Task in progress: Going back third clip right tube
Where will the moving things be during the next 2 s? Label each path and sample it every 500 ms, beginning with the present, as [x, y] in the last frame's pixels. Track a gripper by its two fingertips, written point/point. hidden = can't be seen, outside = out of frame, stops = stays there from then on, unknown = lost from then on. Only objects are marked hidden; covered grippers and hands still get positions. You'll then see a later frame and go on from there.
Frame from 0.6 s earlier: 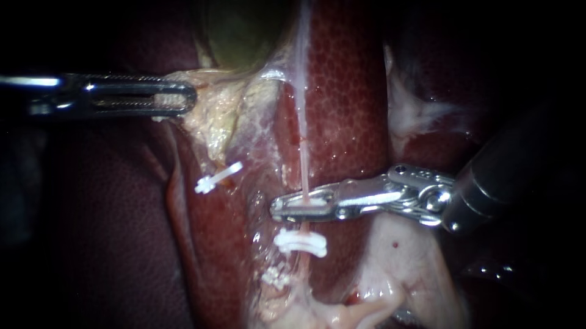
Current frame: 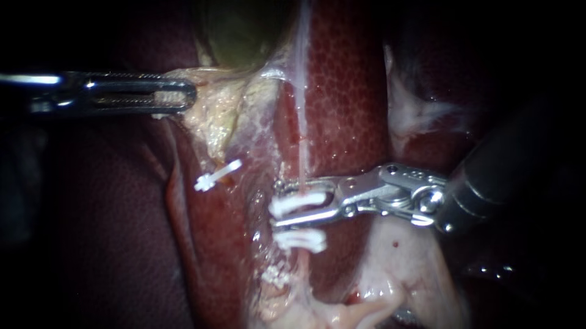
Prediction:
white plastic clip: [217, 175] [218, 174] [216, 175] [237, 183] [259, 187]
green gallbladder with pale neck: [234, 61] [234, 61] [234, 61] [241, 65] [248, 69]
left gripper: [197, 93]/[193, 99] [196, 94]/[192, 100] [196, 94]/[192, 100] [218, 105]/[214, 111] [241, 119]/[236, 124]
right gripper: [275, 189]/[273, 224] [285, 173]/[288, 220] [334, 157]/[335, 211] [349, 160]/[353, 215] [350, 159]/[354, 214]

